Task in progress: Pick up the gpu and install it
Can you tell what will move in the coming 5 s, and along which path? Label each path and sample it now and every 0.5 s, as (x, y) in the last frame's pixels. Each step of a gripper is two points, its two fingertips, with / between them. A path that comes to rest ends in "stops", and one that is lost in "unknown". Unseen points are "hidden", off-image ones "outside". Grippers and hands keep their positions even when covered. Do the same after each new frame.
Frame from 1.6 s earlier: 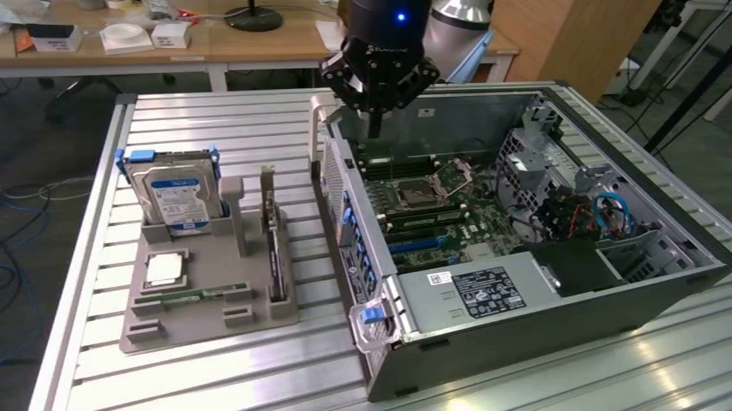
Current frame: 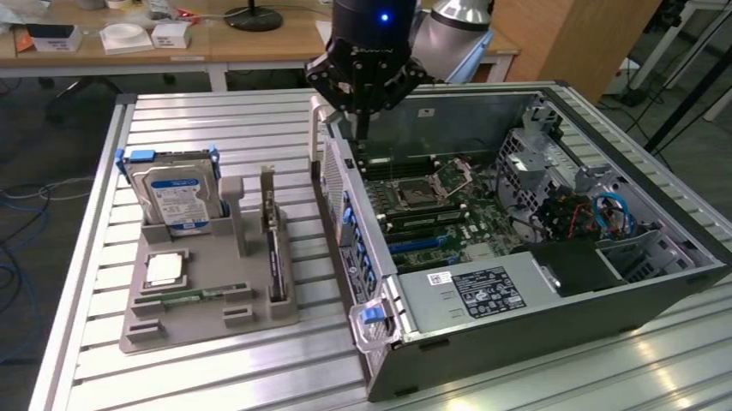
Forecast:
gripper: (359, 135)/(358, 135) (356, 135)/(356, 136) (353, 136)/(353, 136) (350, 137)/(350, 137) (347, 138)/(347, 138) (344, 139)/(344, 139) (341, 140)/(341, 140) (338, 140)/(337, 140) (335, 141)/(335, 141) (332, 142)/(331, 142) (328, 143)/(328, 143)

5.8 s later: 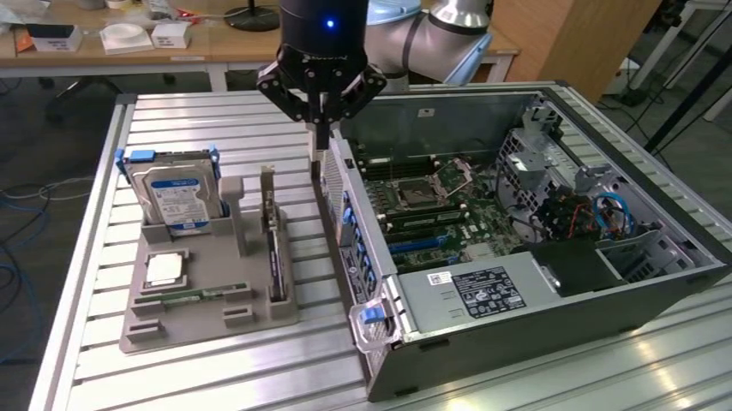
gripper: (321, 145)/(320, 145) (316, 145)/(316, 145) (311, 146)/(310, 146) (305, 147)/(304, 147) (298, 148)/(298, 148) (291, 148)/(291, 148) (284, 149)/(284, 149) (277, 150)/(277, 150) (271, 151)/(271, 151) (265, 151)/(264, 151) (260, 152)/(260, 152)

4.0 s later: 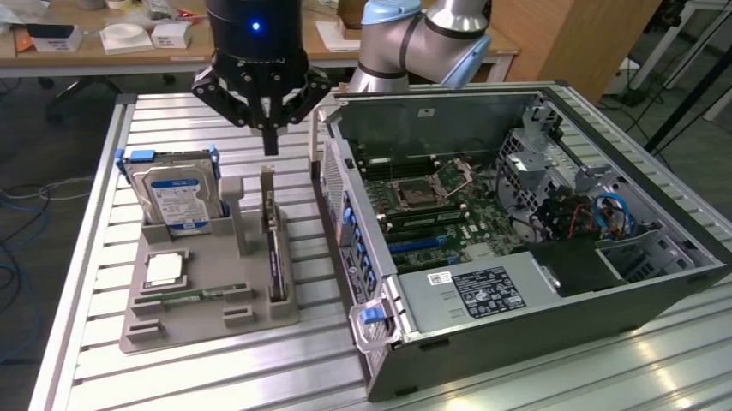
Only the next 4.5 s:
gripper: (271, 151)/(271, 151) (265, 151)/(264, 151) (260, 152)/(260, 152) (260, 152)/(260, 152) (260, 152)/(260, 152) (261, 152)/(259, 152) (270, 151)/(250, 152) (277, 150)/(242, 152) stops

